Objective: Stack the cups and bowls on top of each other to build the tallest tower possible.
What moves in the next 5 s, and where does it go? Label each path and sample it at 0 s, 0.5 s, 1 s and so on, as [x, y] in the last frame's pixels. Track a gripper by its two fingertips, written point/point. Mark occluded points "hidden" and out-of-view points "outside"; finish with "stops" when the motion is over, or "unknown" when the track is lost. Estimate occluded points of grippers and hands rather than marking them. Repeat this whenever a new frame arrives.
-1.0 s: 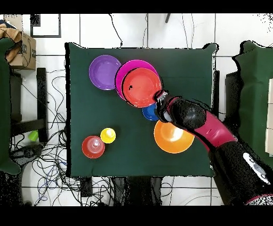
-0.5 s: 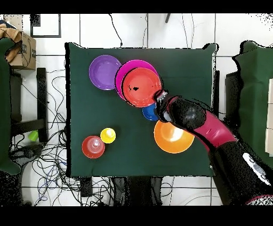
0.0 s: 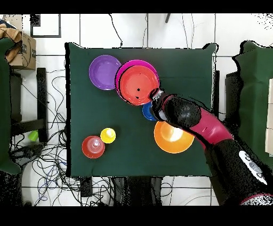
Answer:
red-orange bowl: [139, 85] [139, 85] [141, 87] [145, 90] [145, 90] [145, 90] [145, 90] [145, 90] [146, 90] [146, 88] [142, 87]
gripper: [155, 95]/[155, 95] [155, 95]/[155, 95] [156, 91]/[160, 95] [158, 90]/[163, 96] [160, 90]/[165, 96] [159, 91]/[166, 97] [148, 87]/[155, 93] [144, 85]/[150, 91] [147, 86]/[153, 92] [148, 85]/[153, 91] [143, 83]/[149, 89]

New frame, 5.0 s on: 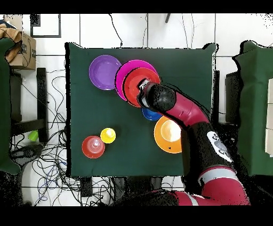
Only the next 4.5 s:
red-orange bowl: [142, 87] [143, 86] [147, 85] [147, 85] [147, 85] [147, 85] [147, 85] [148, 85] [147, 85] [144, 84]
gripper: [143, 83]/[149, 89] [145, 81]/[151, 87] [148, 80]/[153, 86] [148, 80]/[153, 86] [147, 83]/[153, 89] [148, 82]/[154, 89] [140, 84]/[146, 91] [137, 85]/[143, 92] [136, 84]/[142, 91] [130, 83]/[136, 90]

